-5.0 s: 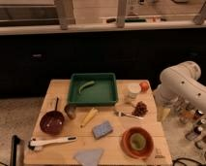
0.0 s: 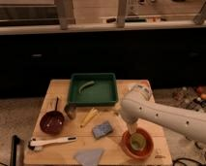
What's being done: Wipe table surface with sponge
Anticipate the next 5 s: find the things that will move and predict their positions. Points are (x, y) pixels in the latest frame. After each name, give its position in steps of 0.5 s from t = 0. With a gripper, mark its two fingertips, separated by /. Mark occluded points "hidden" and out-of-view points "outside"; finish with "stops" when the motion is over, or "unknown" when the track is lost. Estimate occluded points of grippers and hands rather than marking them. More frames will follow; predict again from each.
robot's right gripper: (132, 132)/(118, 112) (130, 133)/(116, 113) (127, 134)/(114, 114) (125, 135)/(112, 116) (122, 136)/(110, 117) (122, 136)/(109, 117) (120, 136)/(106, 116) (113, 136)/(99, 117) (109, 137)/(95, 118) (108, 136)/(98, 122) (105, 132)/(103, 129)

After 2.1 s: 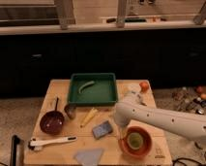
blue sponge: (103, 130) (103, 130) (103, 130) (103, 130) (103, 130) (102, 130) (104, 131) (105, 130) (102, 128) (95, 134) (100, 140)
robot's right gripper: (122, 137)/(109, 117) (122, 136)/(109, 116) (119, 136)/(105, 116) (112, 136)/(98, 117) (108, 137)/(95, 118) (107, 135)/(99, 124) (105, 131)/(104, 129) (109, 129)/(108, 127) (104, 126)/(103, 125) (96, 134)/(95, 133) (103, 139)/(102, 138)

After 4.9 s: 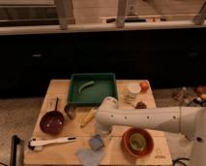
blue sponge: (98, 141) (106, 135) (105, 127) (96, 128) (94, 136) (100, 135) (102, 125) (94, 128) (96, 134) (103, 133) (99, 130)
robot's right gripper: (100, 139)/(99, 138) (108, 133)/(107, 132) (106, 125)/(106, 124) (95, 125)/(94, 124) (95, 136)/(94, 135) (104, 133)/(103, 132) (103, 123)/(102, 122) (93, 125)/(92, 125) (96, 134)/(95, 134) (105, 131)/(104, 130) (99, 127)/(98, 126)

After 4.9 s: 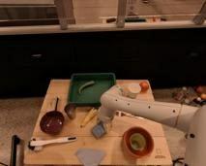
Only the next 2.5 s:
blue sponge: (100, 129) (96, 133) (98, 134) (100, 134) stops
robot's right gripper: (100, 127)/(99, 126) (97, 131)/(96, 130) (101, 133)/(100, 132) stops

